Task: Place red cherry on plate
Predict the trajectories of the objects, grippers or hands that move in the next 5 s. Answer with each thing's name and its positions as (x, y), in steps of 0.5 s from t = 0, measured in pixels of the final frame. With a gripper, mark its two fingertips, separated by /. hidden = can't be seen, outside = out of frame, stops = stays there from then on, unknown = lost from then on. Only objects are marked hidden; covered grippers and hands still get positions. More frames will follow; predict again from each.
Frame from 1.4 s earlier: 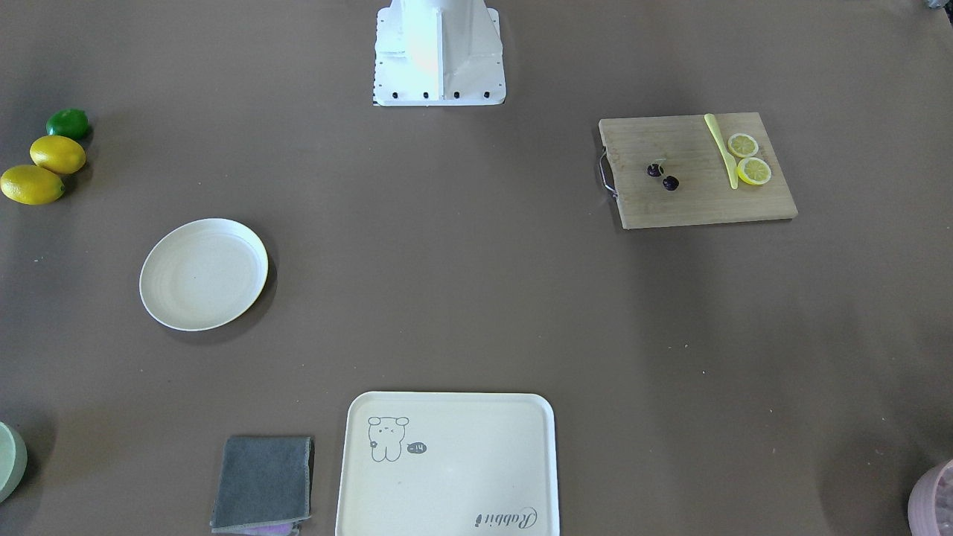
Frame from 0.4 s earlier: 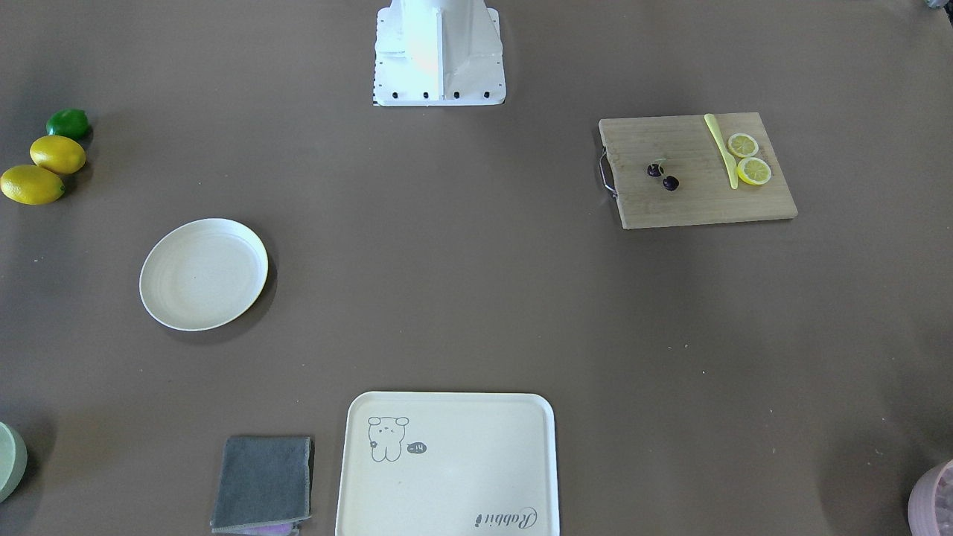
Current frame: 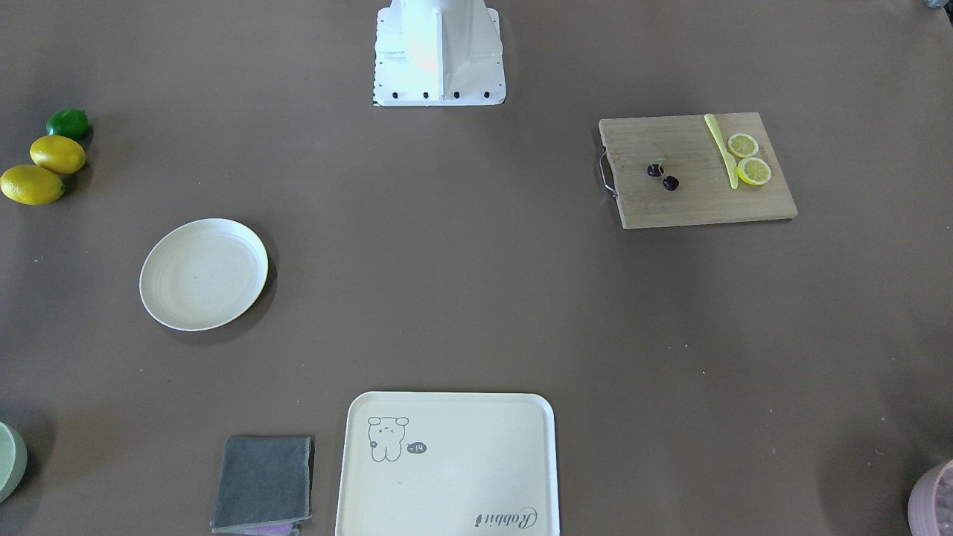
white round plate: (204, 274) (204, 274) (204, 274) (204, 274) (204, 274) (204, 274) (233, 278) (283, 286) (332, 281) (381, 270) (429, 259)
robot's left gripper: outside outside outside outside outside outside outside outside outside/(950, 179) outside/(937, 182) (860, 211)/(805, 194)
robot's right gripper: outside outside outside (60, 275)/outside (129, 286)/(79, 285) (149, 275)/(120, 275) (156, 272)/(154, 272) (205, 277)/(203, 277) (344, 255)/(342, 255) (398, 233)/(379, 231) (298, 263)/(244, 256)

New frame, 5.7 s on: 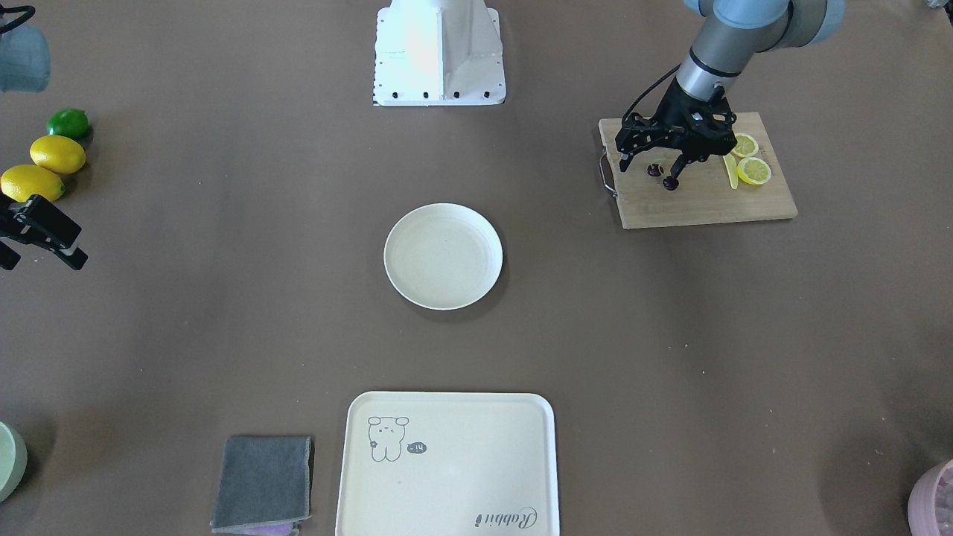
pair of dark red cherries: (663, 176) (660, 178) (657, 180) (641, 180) (579, 189) (505, 215) (470, 232) (466, 240) stops
robot's left gripper: (672, 176)/(625, 169) (674, 164)/(634, 157) (651, 162)/(643, 161) (633, 162)/(633, 162) (572, 169)/(572, 169) (487, 189)/(486, 189) (470, 208)/(450, 203) (571, 223)/(519, 214) (794, 226)/(722, 217) outside/(941, 194) outside
robot's right gripper: (82, 265)/(19, 266) (63, 262)/outside (61, 262)/outside (61, 262)/outside (57, 261)/outside (43, 259)/outside (39, 257)/outside (27, 243)/outside outside outside outside

